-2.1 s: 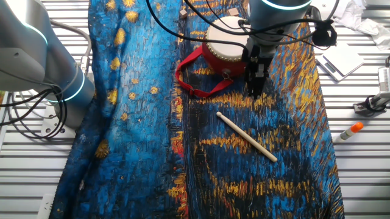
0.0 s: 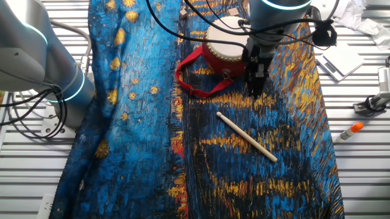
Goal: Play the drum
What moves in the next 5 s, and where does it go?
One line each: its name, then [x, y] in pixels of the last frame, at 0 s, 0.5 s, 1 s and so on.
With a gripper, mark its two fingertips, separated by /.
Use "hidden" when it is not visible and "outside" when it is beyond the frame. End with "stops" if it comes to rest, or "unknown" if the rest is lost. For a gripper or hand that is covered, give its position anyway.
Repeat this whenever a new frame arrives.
gripper: [247, 65]/[250, 96] [247, 65]/[250, 95] [247, 74]/[248, 90] [248, 82]/[248, 83] [249, 81]/[249, 81] [250, 73]/[250, 73] [246, 107]/[246, 107] [252, 129]/[252, 129] [250, 131]/[250, 131] stops

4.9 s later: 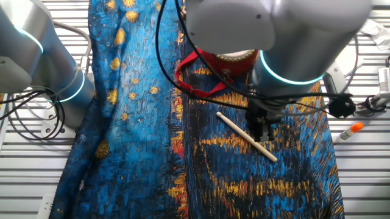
wooden drumstick: [247, 137] [247, 137] [247, 137] [247, 137] [247, 137] [247, 137] [244, 139] [240, 142] [247, 132] [263, 104] [264, 83]
gripper: [250, 132]/[250, 132] [249, 136]/[249, 136] [247, 163]/[247, 163] [257, 162]/[257, 162] [259, 149]/[259, 149] [260, 149]/[260, 150] [262, 148]/[262, 158] [262, 151]/[262, 157] [270, 134]/[270, 138] [289, 111]/[289, 115] [286, 92]/[285, 95]

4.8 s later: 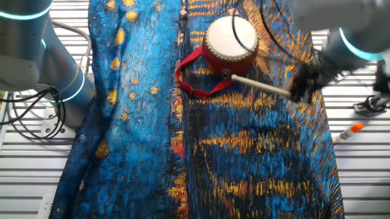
wooden drumstick: [269, 88] [255, 74] [253, 51] [251, 49] [253, 54] [256, 59] [258, 59] [258, 55] [257, 59] stops
gripper: [289, 97]/[289, 101] [276, 80]/[276, 83] [274, 59]/[274, 62] [273, 58]/[273, 62] [272, 60]/[272, 64] [272, 72]/[271, 75] [277, 66]/[276, 70] [279, 68]/[279, 72] [276, 70]/[276, 73] stops

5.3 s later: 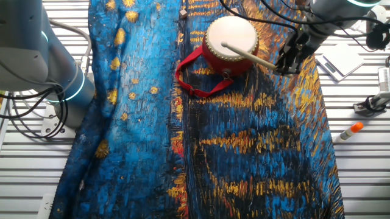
wooden drumstick: [257, 60] [257, 60] [257, 59] [257, 59] [257, 59] [257, 59] [257, 58] [272, 37] [279, 26] [281, 37] [282, 49]
gripper: [276, 71]/[275, 75] [276, 71]/[275, 75] [276, 71]/[275, 75] [276, 71]/[275, 75] [276, 71]/[276, 75] [275, 71]/[276, 75] [277, 60]/[278, 64] [289, 45]/[289, 48] [297, 37]/[297, 40] [296, 35]/[296, 43] [296, 36]/[295, 46]

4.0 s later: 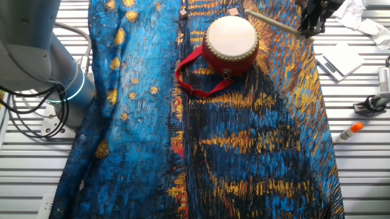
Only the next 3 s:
wooden drumstick: [279, 26] [281, 37] [282, 49] [283, 61] [285, 72] [286, 84] [286, 84]
gripper: [297, 37]/[297, 40] [296, 35]/[296, 43] [296, 36]/[295, 46] [296, 36]/[296, 46] [295, 36]/[294, 46] [296, 36]/[295, 46] [289, 48]/[289, 57]

